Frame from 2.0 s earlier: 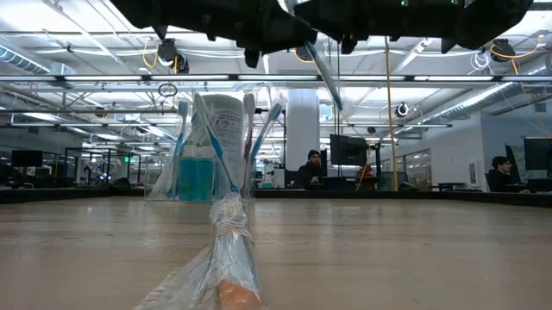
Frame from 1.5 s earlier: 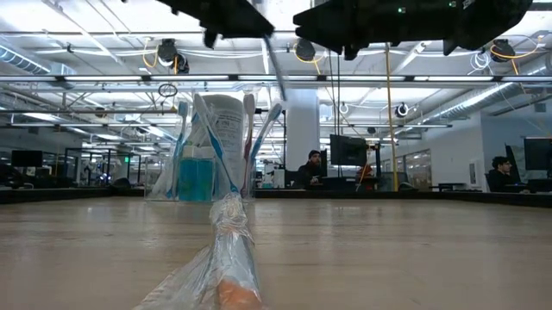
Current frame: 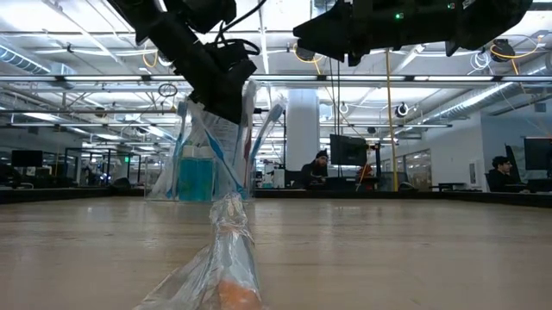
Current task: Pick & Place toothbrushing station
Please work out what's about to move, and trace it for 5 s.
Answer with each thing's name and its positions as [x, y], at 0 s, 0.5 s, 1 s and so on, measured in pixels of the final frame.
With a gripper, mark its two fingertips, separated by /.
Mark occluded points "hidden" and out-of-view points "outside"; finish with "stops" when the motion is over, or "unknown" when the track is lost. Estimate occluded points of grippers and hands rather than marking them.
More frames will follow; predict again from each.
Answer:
orange and white wrapped toothbrush: [231, 251] [231, 251] [231, 251] [231, 251] [231, 251] [231, 251] [231, 251] [231, 251] [233, 253] [235, 257] [145, 217]
robot's left gripper: [247, 125]/[250, 124] [246, 116]/[255, 114] [263, 89]/[273, 85] [263, 95]/[269, 93] [256, 107]/[257, 107] [245, 116]/[247, 116] [239, 80]/[245, 79] [227, 45]/[226, 25] [200, 192]/[212, 170] [237, 234]/[258, 219] [256, 205]/[256, 204]
robot's right gripper: [294, 33]/[298, 43] [294, 33]/[298, 44] [294, 33]/[298, 43] [294, 33]/[298, 43] [294, 33]/[298, 44] [294, 33]/[298, 44] [294, 43]/[298, 52] [296, 53]/[300, 65] [301, 75]/[305, 86] [305, 85]/[309, 95] [304, 85]/[308, 94]

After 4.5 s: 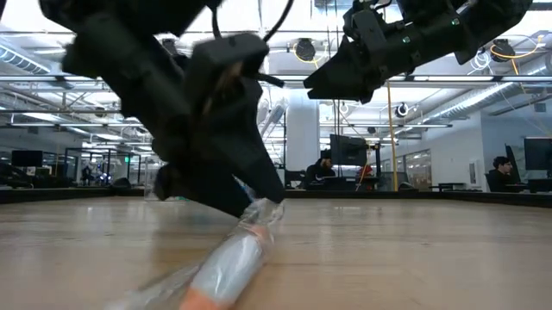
orange and white wrapped toothbrush: [235, 257] [145, 217] [161, 85] [163, 74] [159, 108] [162, 132] [166, 147] stops
robot's left gripper: [237, 234]/[258, 219] [256, 205]/[256, 204] [219, 44]/[219, 44] [164, 20]/[164, 20] [152, 73]/[153, 73] [168, 115]/[168, 116] [166, 130]/[174, 133] [184, 100]/[196, 97] [225, 55]/[232, 46] [230, 45]/[236, 39] [238, 42]/[240, 31]
robot's right gripper: [305, 85]/[309, 95] [304, 85]/[308, 94] [304, 83]/[308, 93] [304, 82]/[307, 91] [303, 80]/[307, 89] [301, 76]/[305, 84] [301, 75]/[305, 84] [295, 30]/[298, 47] outside [420, 30]/[397, 64] outside

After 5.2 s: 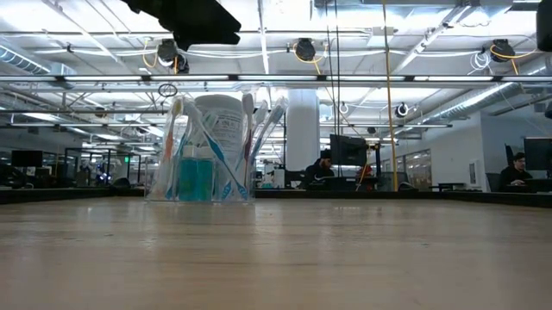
green and white wrapped toothbrush: hidden hidden hidden [369, 113] [265, 52] [241, 82] [237, 130] [237, 137] [235, 143] stops
maroon and white wrapped toothbrush: [248, 145] [248, 145] [248, 145] [248, 145] [247, 145] [242, 146] [238, 146] [235, 146] [233, 146] stops
robot's left gripper: [239, 39]/[240, 28] [239, 39]/[240, 28] [239, 38]/[239, 26] [234, 26]/[233, 13] outside [180, 6]/outside [177, 12]/[177, 5] stops
robot's right gripper: outside outside outside [366, 114]/[366, 113] outside [233, 34]/[234, 34] [226, 88]/[227, 88] [234, 102]/[241, 101] [234, 57]/[244, 60] [224, 85]/[235, 88] [229, 97]/[231, 98]

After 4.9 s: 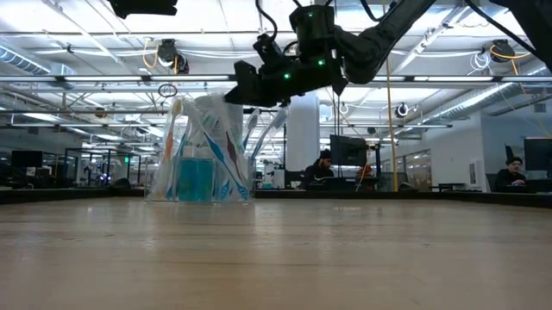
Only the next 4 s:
robot's left gripper: [178, 12]/[178, 2] [176, 16]/[176, 7] [176, 16]/[176, 8] [173, 16]/[173, 7] [141, 24]/[138, 13] [130, 22]/[119, 15] [134, 47]/[123, 40] [139, 83]/[129, 78] [139, 82]/[129, 77]
robot's right gripper: [228, 98]/[233, 99] [225, 94]/[225, 94] [235, 109]/[235, 109] [252, 98]/[259, 97] [340, 53]/[342, 56] [429, 37]/[419, 45] [443, 67]/[431, 72] [452, 96]/[438, 101] [452, 96]/[439, 101]

